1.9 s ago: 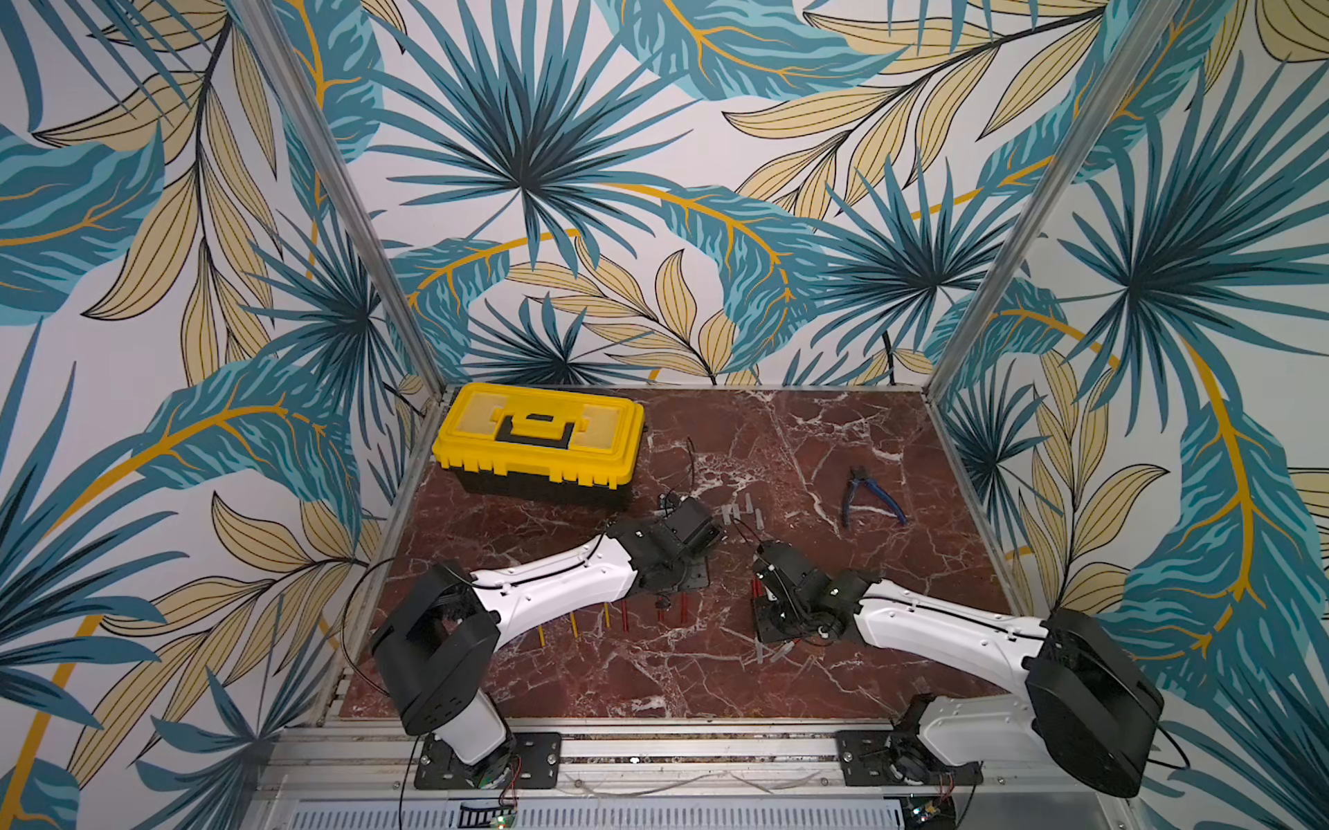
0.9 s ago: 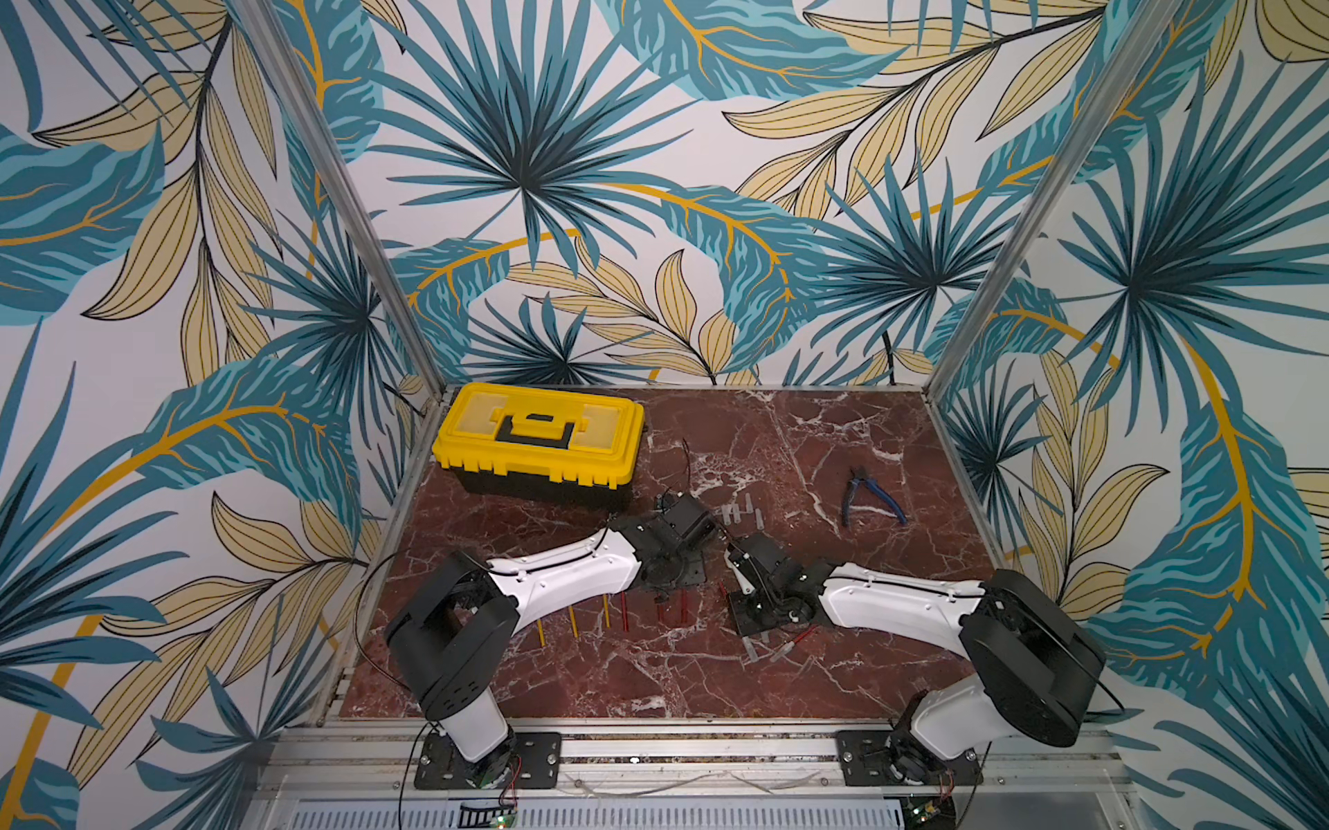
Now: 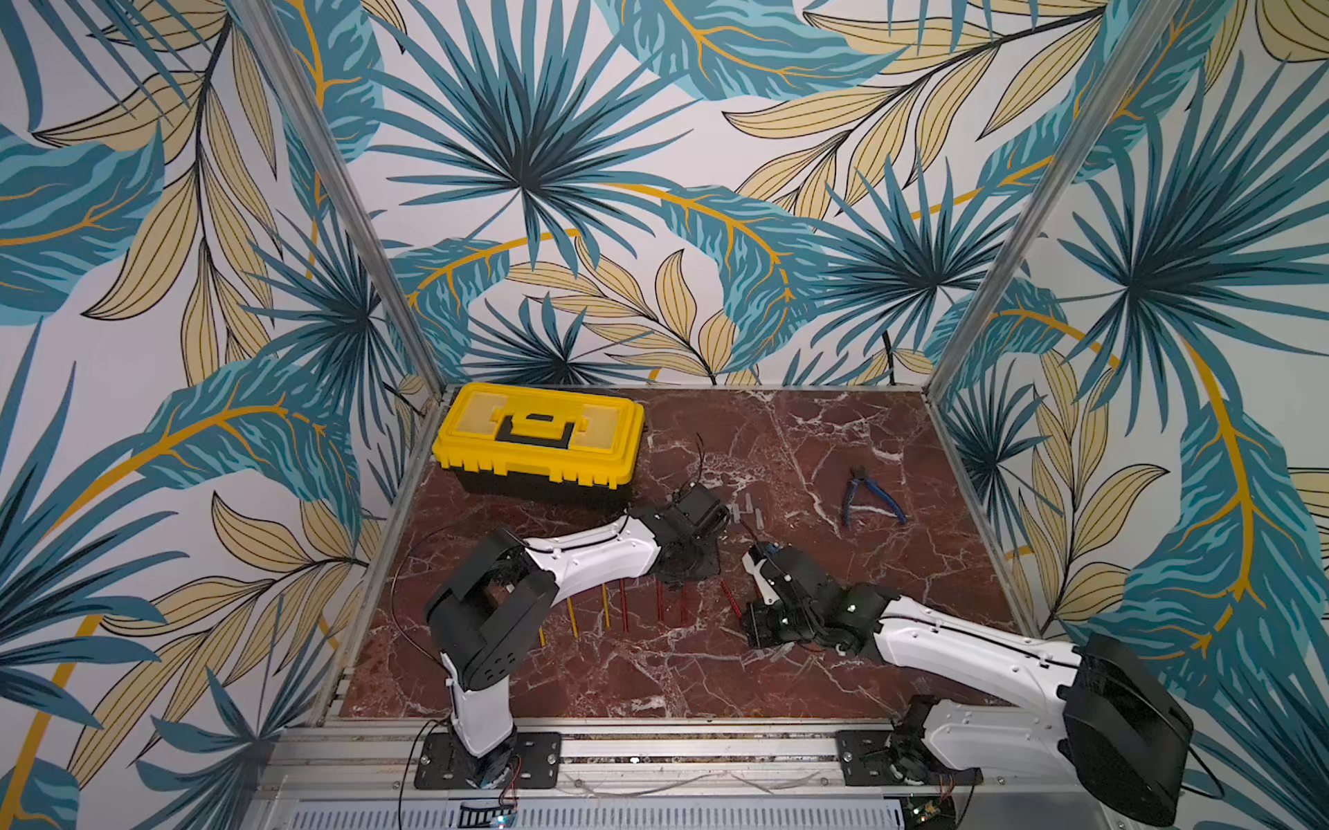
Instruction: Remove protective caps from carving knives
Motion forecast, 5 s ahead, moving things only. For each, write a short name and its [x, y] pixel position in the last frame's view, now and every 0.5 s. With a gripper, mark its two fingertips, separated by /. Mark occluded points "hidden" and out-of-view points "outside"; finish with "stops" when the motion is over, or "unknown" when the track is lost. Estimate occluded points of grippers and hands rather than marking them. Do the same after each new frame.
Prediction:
red carving knife: hidden [758, 583] [758, 583] [758, 587] [764, 587] hidden hidden hidden hidden [785, 587] [785, 587]
left gripper: [698, 581]/[710, 577] [708, 580]/[719, 577] [714, 581]/[725, 579] [712, 589]/[723, 585] [710, 600]/[718, 596] [709, 616]/[718, 610] [712, 622]/[725, 616] [711, 622]/[725, 616] [714, 624]/[728, 618] [729, 631]/[743, 627] [727, 631]/[742, 628]
right gripper: [748, 639]/[743, 625] [753, 658]/[751, 644] [752, 664]/[750, 649] [756, 656]/[754, 641] [762, 637]/[762, 625] [761, 621]/[761, 611] [756, 606]/[756, 596] [756, 598]/[756, 588] [762, 590]/[762, 580] [785, 586]/[785, 576] [785, 591]/[785, 582]

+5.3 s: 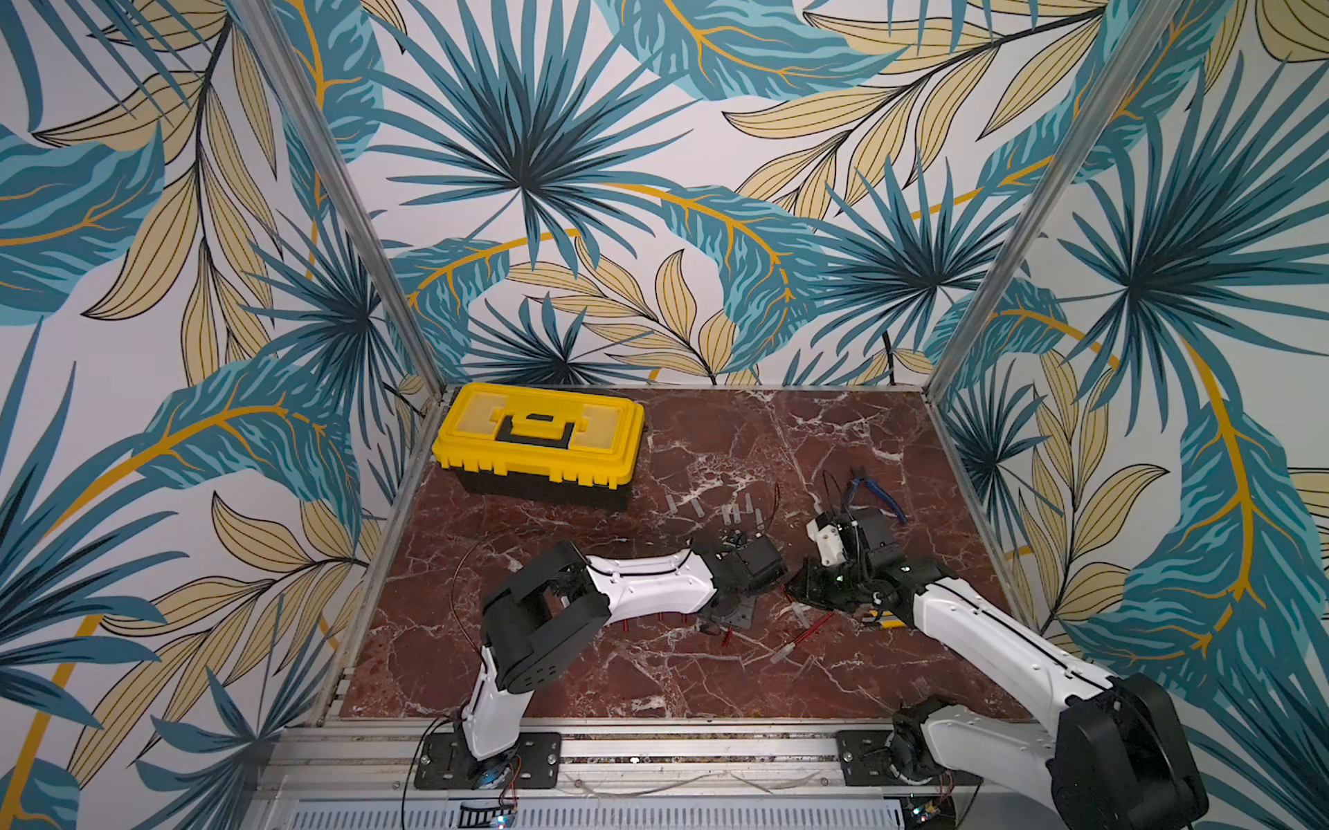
left gripper: [727, 631]/[741, 629] [736, 632]/[750, 630] [743, 633]/[758, 631] [743, 632]/[758, 630] [744, 625]/[759, 623] [745, 616]/[759, 614] [741, 616]/[755, 614] [737, 616]/[752, 614] [732, 618]/[746, 616] [724, 619]/[738, 617] [710, 602]/[723, 600]
right gripper: [785, 593]/[785, 585] [788, 596]/[788, 587] [791, 599]/[791, 590] [789, 597]/[789, 589] [786, 591]/[786, 582] [785, 581]/[785, 573] [782, 573]/[782, 565] [779, 564]/[779, 556] [772, 541]/[772, 533] [768, 513]/[768, 505] [779, 522]/[779, 512]

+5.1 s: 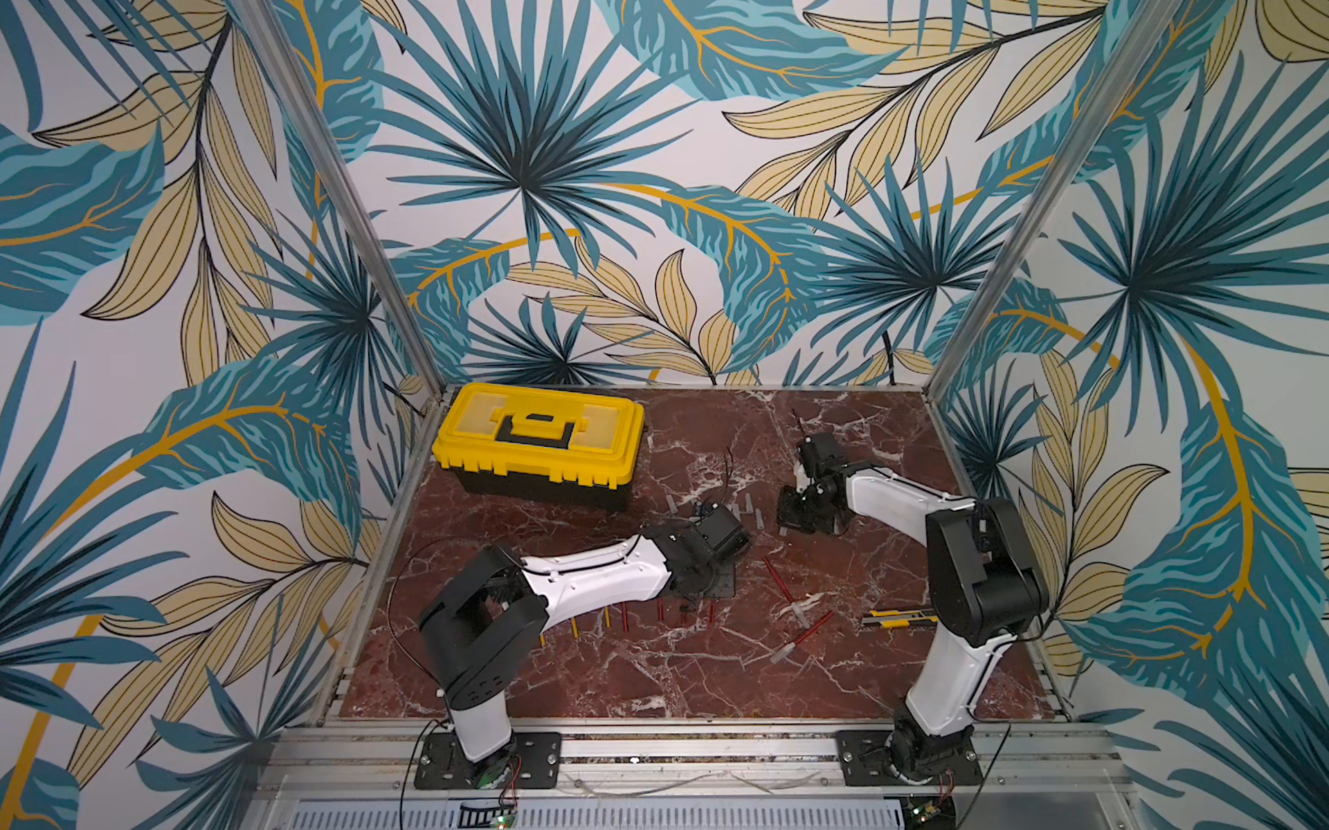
red carving knife: [779, 581] [779, 581] [779, 581] [779, 581] [780, 585] [777, 594] [768, 600] [757, 603] stops
right gripper: [781, 523]/[781, 513] [774, 520]/[774, 510] [776, 520]/[776, 508] [779, 539]/[779, 526] [770, 568]/[770, 554] [754, 575]/[754, 560] [735, 575]/[735, 561] [757, 600]/[758, 587] [775, 630]/[777, 617] [772, 630]/[774, 618] [772, 619]/[775, 607]

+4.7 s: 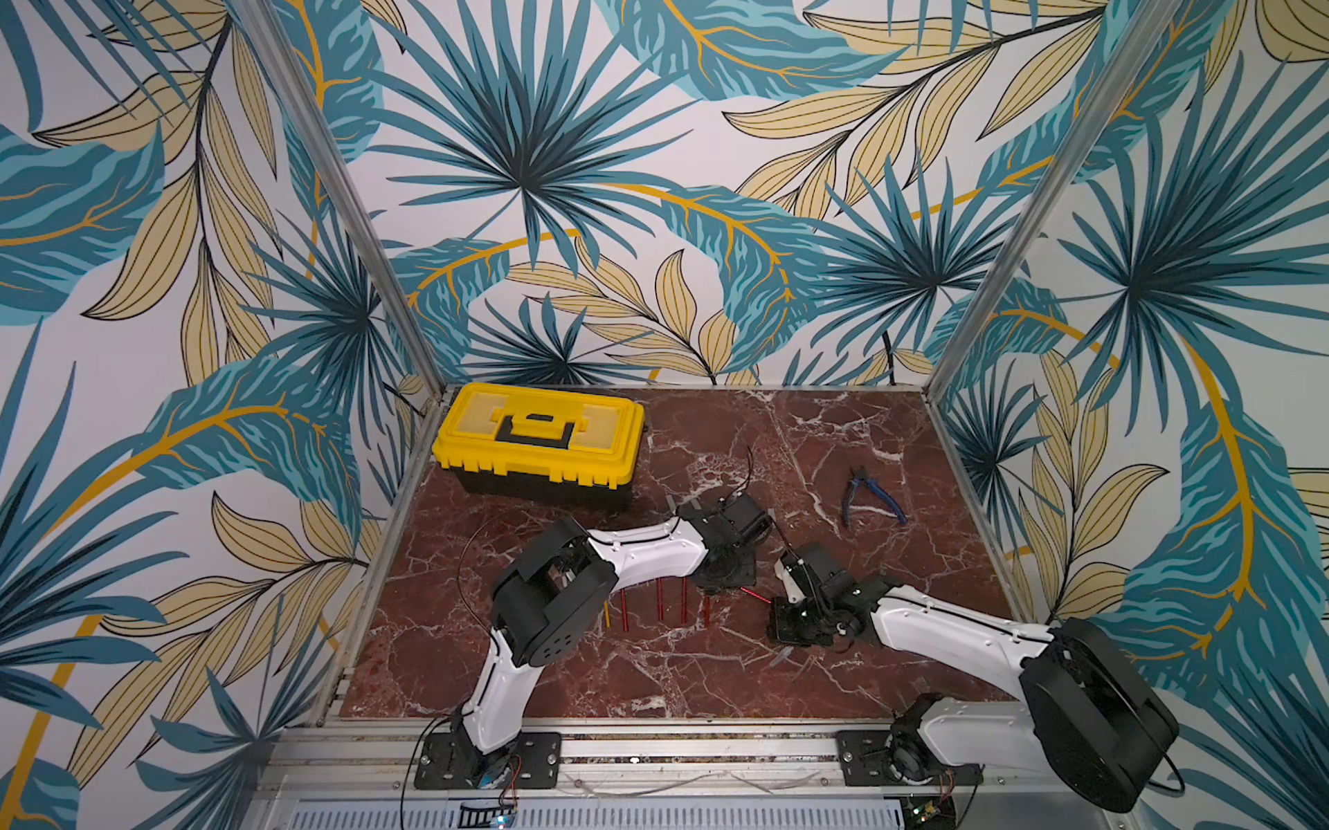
left gripper: [729, 589]/[739, 585] [732, 594]/[742, 591] [734, 596]/[744, 594] [734, 597]/[745, 595] [735, 598]/[745, 595] [754, 583]/[764, 583] [756, 581]/[766, 583] [758, 579]/[768, 581] [760, 591]/[770, 593] stops
right gripper: [770, 629]/[773, 616] [773, 614]/[775, 603] [774, 606]/[776, 596] [773, 603]/[775, 593] [773, 600]/[775, 590] [791, 587]/[793, 579] [791, 583]/[793, 575] [787, 581]/[789, 573] [793, 583]/[795, 575] [793, 579]/[795, 571] [793, 556]/[795, 548]

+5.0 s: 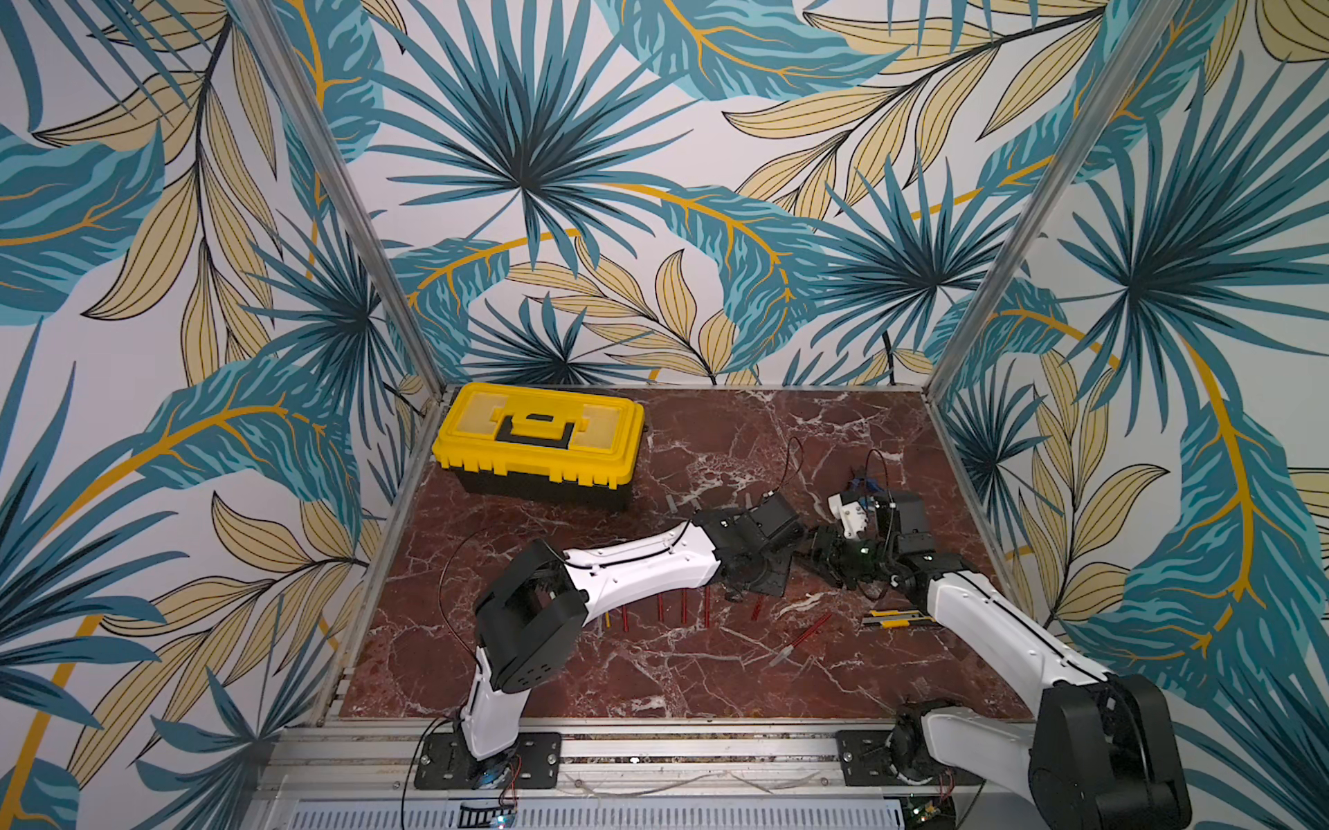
red carving knife: [760, 596] [760, 596] [758, 591] [758, 587] [760, 585] [762, 581] [756, 590] [750, 599] [742, 606] [723, 604] [705, 602]
left gripper: [760, 596]/[770, 596] [762, 596]/[773, 596] [758, 591]/[768, 591] [756, 585]/[766, 585] [758, 583]/[768, 583] [760, 577]/[770, 577] [754, 586]/[764, 586] [748, 596]/[759, 596] [740, 603]/[750, 603] [721, 598]/[732, 597] [703, 593]/[713, 592]
right gripper: [793, 556]/[795, 548] [791, 556]/[793, 548] [789, 550]/[791, 542] [785, 539]/[787, 531] [785, 537]/[787, 529] [785, 523]/[787, 515] [792, 510]/[794, 501] [800, 496]/[802, 488] [803, 488]/[805, 479] [792, 499]/[793, 490] [781, 510]/[781, 500]

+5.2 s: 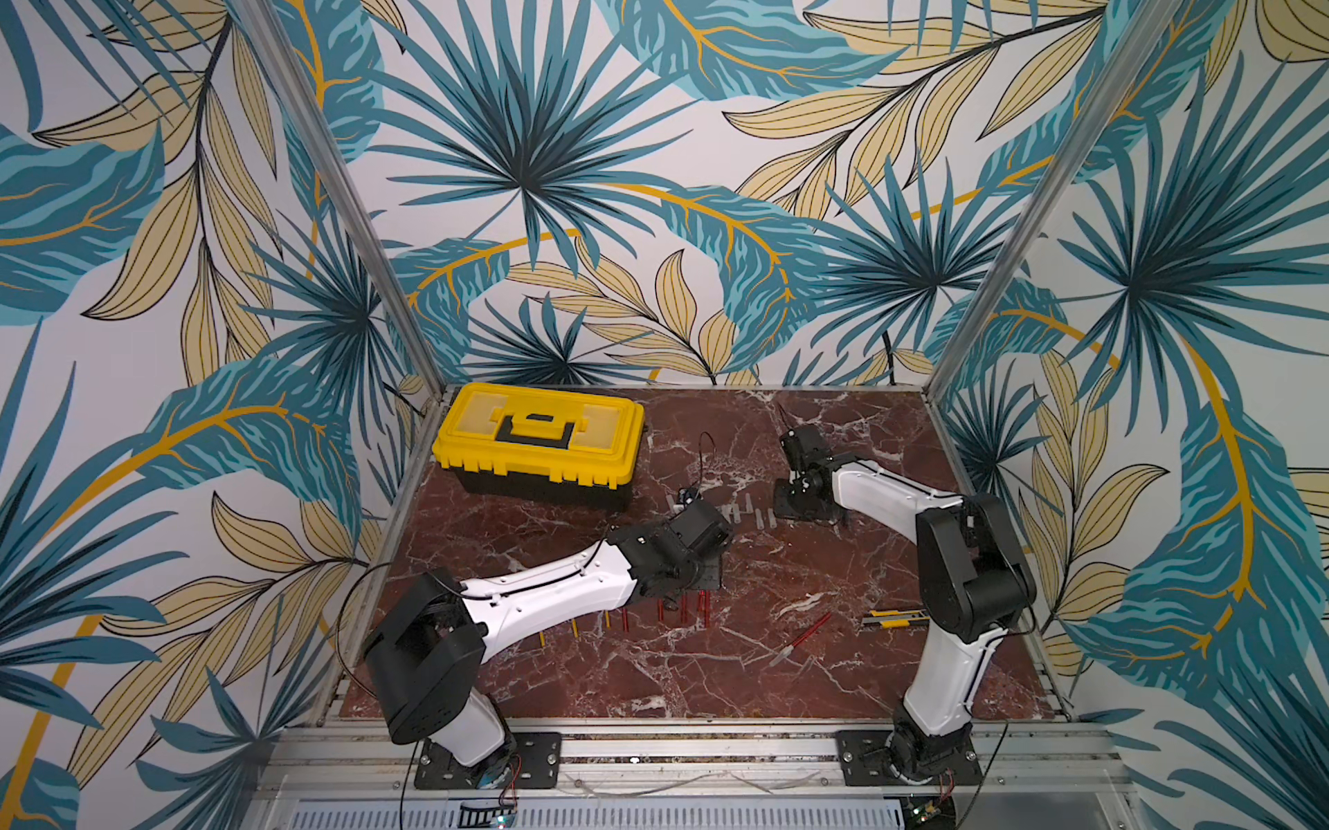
red carving knife: [698, 602] [698, 602] [698, 598] [699, 588] [700, 579] [701, 575] [702, 571] hidden hidden hidden [727, 602]
left gripper: [696, 591]/[706, 589] [696, 591]/[706, 589] [694, 585]/[704, 583] [692, 571]/[702, 568] [693, 563]/[701, 559] [691, 561]/[700, 557] [690, 559]/[698, 555] [679, 564]/[688, 558] [665, 571]/[675, 563] stops
right gripper: [777, 515]/[777, 504] [775, 520]/[775, 509] [778, 525]/[778, 514] [760, 542]/[760, 532] [723, 561]/[723, 552] [712, 557]/[712, 548] [702, 553]/[702, 544] [715, 569]/[715, 560] [733, 591]/[733, 581] [735, 602]/[735, 591] [728, 605]/[728, 593]

